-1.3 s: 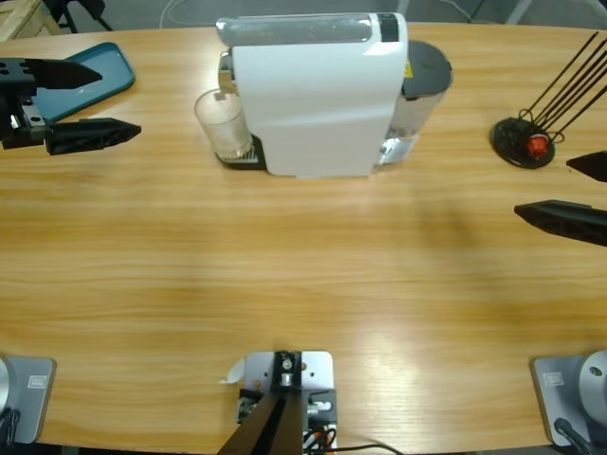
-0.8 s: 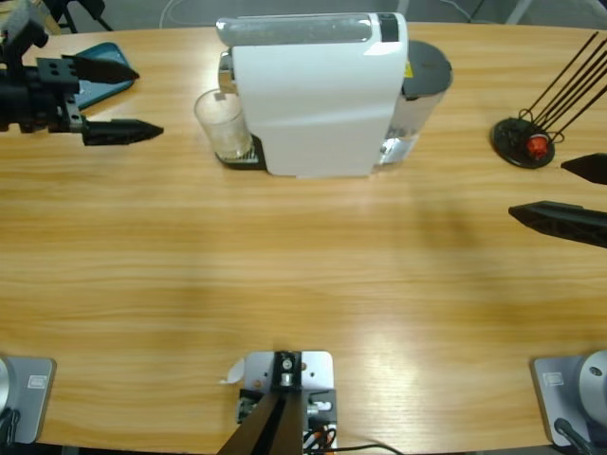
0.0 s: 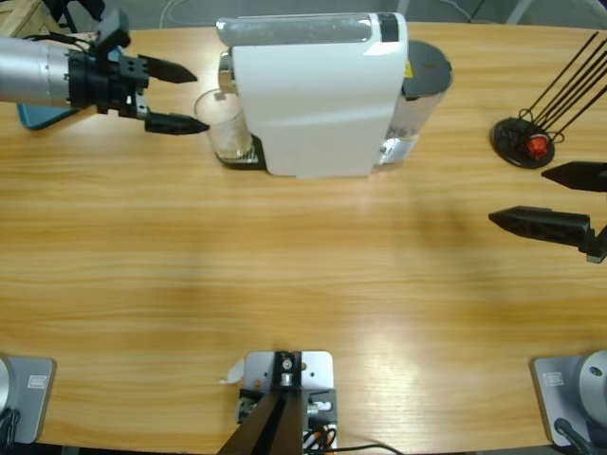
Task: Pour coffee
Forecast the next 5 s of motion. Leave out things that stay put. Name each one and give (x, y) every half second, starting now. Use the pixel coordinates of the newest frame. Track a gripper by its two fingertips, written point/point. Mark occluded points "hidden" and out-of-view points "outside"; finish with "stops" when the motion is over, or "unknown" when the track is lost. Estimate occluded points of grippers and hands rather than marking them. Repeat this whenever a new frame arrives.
clear glass cup: (224, 123) (225, 125) (226, 127) (158, 94) (91, 61) (52, 45) (55, 54) (58, 64) stops
robot's left gripper: (179, 76)/(188, 124) (205, 87)/(211, 134) (214, 108)/(216, 119) (211, 111)/(211, 111) (81, 55)/(81, 55) (40, 30)/(40, 30) (49, 52)/(49, 52) (30, 50)/(58, 52) (23, 56)/(66, 59) outside/(16, 33) outside
robot's right gripper: (516, 218)/(566, 177) (516, 218)/(566, 177) (517, 218)/(567, 177) (518, 216)/(568, 176) (523, 214)/(573, 174) (522, 214)/(573, 174) (518, 215)/(569, 175) (517, 214)/(568, 176) (518, 214)/(569, 176) (520, 214)/(572, 175) (537, 197)/(594, 159)

